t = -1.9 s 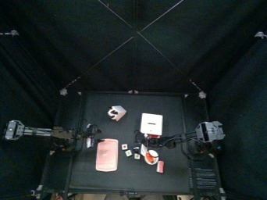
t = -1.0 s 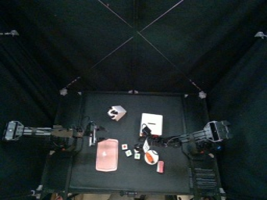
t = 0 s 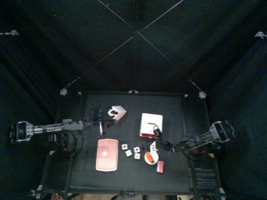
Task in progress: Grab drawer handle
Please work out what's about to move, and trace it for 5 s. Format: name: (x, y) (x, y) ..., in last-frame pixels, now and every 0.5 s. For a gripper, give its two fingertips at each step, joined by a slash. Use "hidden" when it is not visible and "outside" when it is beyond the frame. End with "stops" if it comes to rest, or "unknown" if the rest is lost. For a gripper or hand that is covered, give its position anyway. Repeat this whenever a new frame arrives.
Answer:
robot's left gripper: (117, 120)/(118, 124) (124, 119)/(125, 123) (130, 118)/(131, 122) (133, 119)/(133, 123) (133, 120)/(134, 124) (134, 120)/(135, 124) (134, 120)/(135, 124) (134, 120)/(135, 124) (133, 124)/(134, 128) stops
robot's right gripper: (140, 147)/(144, 144) (141, 143)/(145, 140) (142, 141)/(146, 138) (145, 136)/(151, 133) (149, 134)/(156, 131) (150, 135)/(157, 132) (147, 136)/(153, 130) (145, 143)/(148, 133) (144, 147)/(146, 137) (159, 156)/(165, 145) (173, 156)/(173, 141)

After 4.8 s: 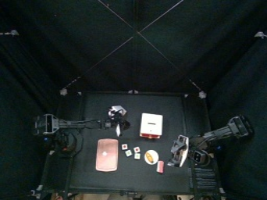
robot's left gripper: (133, 124)/(134, 128) (133, 124)/(133, 128) (133, 124)/(133, 128) (132, 124)/(133, 128) (132, 124)/(133, 128) (132, 124)/(133, 128) (132, 125)/(133, 129) (139, 124)/(139, 128) (145, 124)/(145, 127) stops
robot's right gripper: (173, 162)/(176, 149) (166, 146)/(165, 132) (158, 127)/(159, 115) (160, 117)/(164, 107) (164, 111)/(171, 102) (160, 121)/(167, 116) (160, 133)/(166, 131) (156, 139)/(163, 138) (153, 142)/(160, 141) (148, 140)/(156, 140) (146, 138)/(154, 139)

